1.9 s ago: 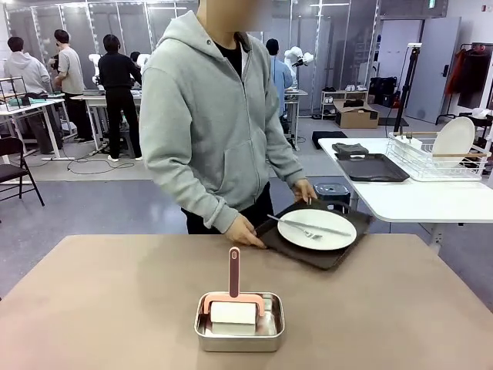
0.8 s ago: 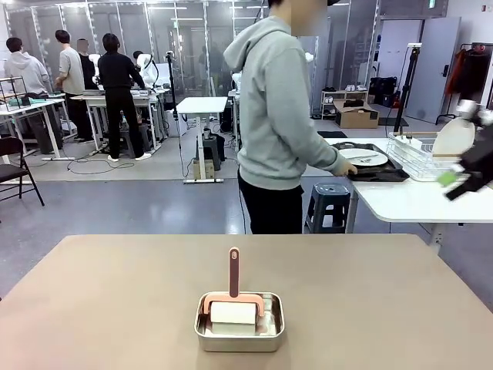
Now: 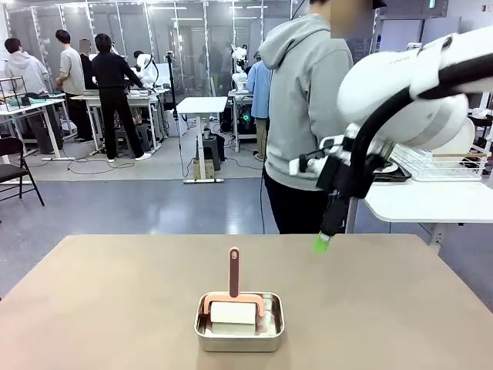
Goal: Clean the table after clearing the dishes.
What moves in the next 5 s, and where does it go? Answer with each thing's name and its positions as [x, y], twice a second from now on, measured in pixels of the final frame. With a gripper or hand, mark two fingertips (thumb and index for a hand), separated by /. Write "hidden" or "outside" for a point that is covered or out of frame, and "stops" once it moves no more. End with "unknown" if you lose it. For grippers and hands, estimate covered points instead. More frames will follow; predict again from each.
pink lint roller: [234, 296] [234, 296] [234, 296] [234, 296] [234, 296] [234, 296] [234, 296] [234, 296] [234, 296] [234, 296] [237, 272]
silver fork: hidden hidden hidden hidden [365, 165] hidden hidden hidden hidden hidden [401, 140]
robot's right gripper: [323, 241]/[318, 252] [312, 256]/[307, 273] [314, 258]/[309, 275] [281, 259]/[279, 277] [252, 260]/[250, 279] [240, 259]/[239, 275] [234, 262]/[233, 277] [234, 268]/[233, 278] [233, 276]/[233, 279] [232, 276]/[232, 278] [232, 261]/[232, 264]

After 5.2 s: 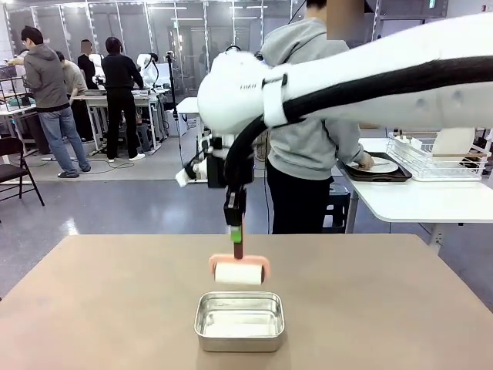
pink lint roller: [239, 257] [251, 243] [267, 239] [284, 241] [301, 243] [300, 247] [300, 249] [302, 257] [311, 264] [350, 264] [389, 262]
white plate: [371, 164] [371, 164] [371, 164] [371, 164] [371, 164] [371, 164] [371, 164] [371, 164] [371, 164] [371, 164] [356, 157]
silver table knife: [373, 163] hidden hidden hidden hidden hidden [370, 112] [391, 122] [413, 134] [411, 142] [411, 142]
dark grey cloth: hidden hidden hidden hidden [350, 129] [361, 133] [359, 127] [350, 133] [341, 140] hidden [355, 131]
hand on the left: [364, 166]/[369, 168] [367, 152]/[370, 155] outside outside outside outside [367, 116]/[371, 119] [392, 121]/[395, 125] [412, 132]/[414, 138] [387, 166]/[386, 173] [373, 159]/[369, 167]
robot's right gripper: [238, 238]/[236, 242] [260, 218]/[257, 223] [255, 218]/[252, 222] [287, 221]/[283, 221] [315, 232]/[310, 227] [314, 240]/[310, 235] [314, 240]/[310, 235] [314, 258]/[311, 253] [322, 259]/[318, 254] [362, 258]/[358, 253] [406, 252]/[401, 248]

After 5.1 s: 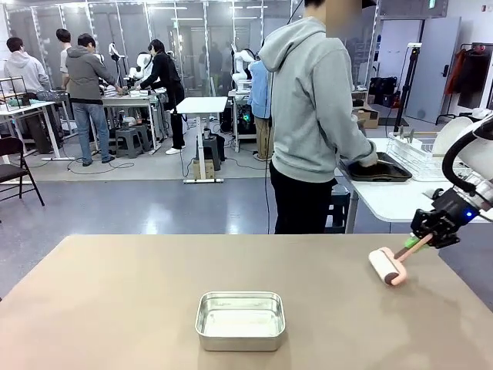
pink lint roller: [397, 261] [450, 257] [471, 251] [475, 249] [475, 249] [475, 249] [475, 249] [475, 249] [471, 244] [404, 194] [309, 233]
white plate: [353, 156] [354, 140] [358, 135] [366, 138] [364, 133] [409, 104] [428, 113] [438, 133] [428, 139] [422, 143] [422, 143]
dark grey cloth: [355, 131] [350, 134] [366, 127] [360, 130] [361, 128] [354, 133] [345, 136] [336, 139] [340, 138] [352, 140] [350, 150]
hand on the left: [370, 158]/[366, 166] [358, 135]/[358, 141] [358, 132]/[360, 139] [365, 135]/[366, 142] [367, 129]/[367, 136] [404, 109]/[401, 117] [429, 114]/[423, 125] [449, 127]/[439, 140] [444, 146]/[443, 155] [368, 186]/[364, 194] outside
hand on the right: [353, 119]/[358, 123] outside [357, 125]/[362, 121] outside [359, 123]/[368, 123] outside outside outside outside [339, 136]/[345, 140] outside
robot's right gripper: [414, 251]/[408, 247] [461, 243]/[452, 242] [482, 236]/[473, 236] [488, 230]/[479, 230] [487, 232]/[477, 232] [487, 232]/[477, 232] [487, 232]/[477, 232] [487, 232]/[477, 232] [481, 225]/[472, 225] [418, 176]/[411, 178] [317, 212]/[313, 216]

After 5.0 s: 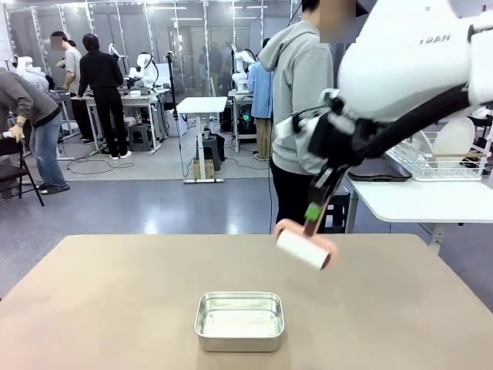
pink lint roller: [309, 233] [289, 260] [281, 262] [250, 274] [231, 283] [232, 295] [236, 299] [238, 297] stops
hand on the left: outside outside [337, 190]/[328, 194] outside [202, 211]/[200, 219] [198, 211]/[195, 219] [206, 217]/[203, 226] [211, 223]/[209, 231] [197, 224]/[195, 233] [188, 225]/[185, 234] [188, 225]/[185, 234]
hand on the right: outside outside outside [313, 183]/[314, 189] [295, 194]/[293, 200] [279, 206]/[277, 214] [288, 219]/[287, 228] [293, 224]/[293, 233] [279, 224]/[280, 233] [268, 225]/[270, 233] [267, 225]/[269, 234]
robot's right gripper: [317, 212]/[313, 216] [294, 239]/[291, 244] [291, 239]/[288, 244] [248, 255]/[246, 261] [228, 262]/[228, 268] [230, 278]/[230, 283] [236, 282]/[236, 288] [237, 277]/[236, 282] [238, 271]/[237, 285] [238, 255]/[236, 274] [238, 248]/[235, 269]

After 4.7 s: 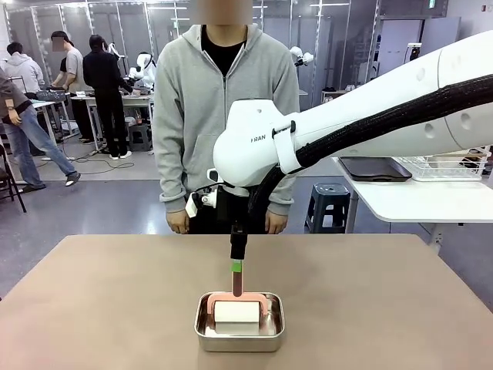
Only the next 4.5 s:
robot's right gripper: [238, 250]/[235, 270] [237, 245]/[235, 266] [238, 247]/[235, 268] [238, 247]/[235, 268] [238, 246]/[235, 267] [262, 216]/[249, 222] [323, 203]/[319, 181] [390, 212]/[396, 182] [467, 232]/[478, 201] outside

